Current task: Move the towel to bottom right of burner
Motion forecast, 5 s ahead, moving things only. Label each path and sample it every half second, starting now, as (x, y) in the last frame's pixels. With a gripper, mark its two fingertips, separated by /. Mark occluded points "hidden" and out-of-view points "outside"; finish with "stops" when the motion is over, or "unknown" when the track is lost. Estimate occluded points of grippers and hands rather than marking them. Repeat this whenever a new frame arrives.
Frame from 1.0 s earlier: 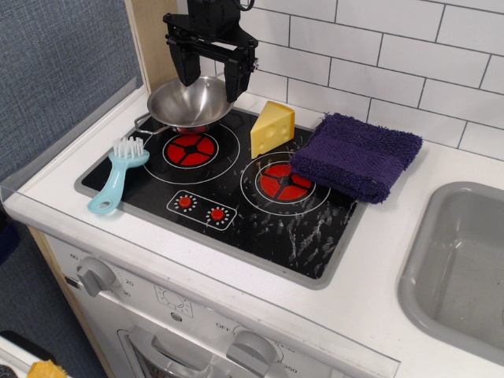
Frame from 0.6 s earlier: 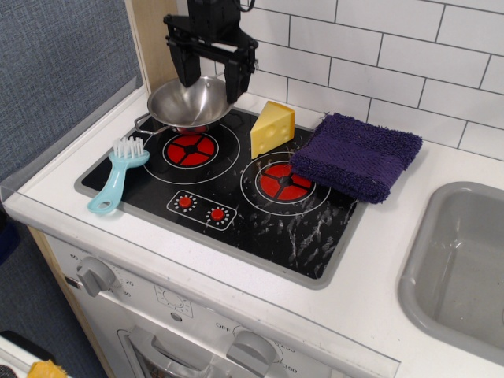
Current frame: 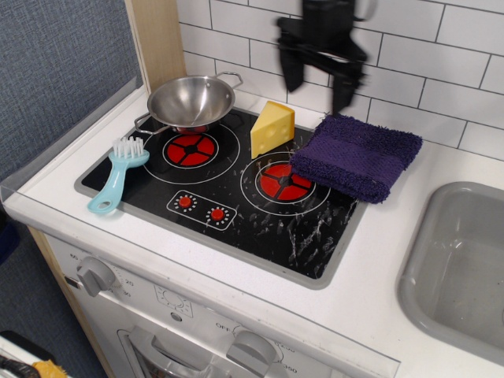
purple towel: (357, 157) (357, 157) (356, 159) (332, 197) (320, 218) (320, 218) (320, 218) (328, 210) (306, 253) (296, 266) (294, 269)
black robot gripper: (292, 91)/(338, 113) (321, 136)/(363, 158) (326, 146)/(365, 171) (293, 193)/(330, 227) (268, 223)/(301, 261) (265, 197)/(305, 236) (287, 195)/(333, 229) (300, 193)/(346, 223) (276, 235)/(318, 272) (255, 256)/(297, 296) (249, 224)/(299, 261)

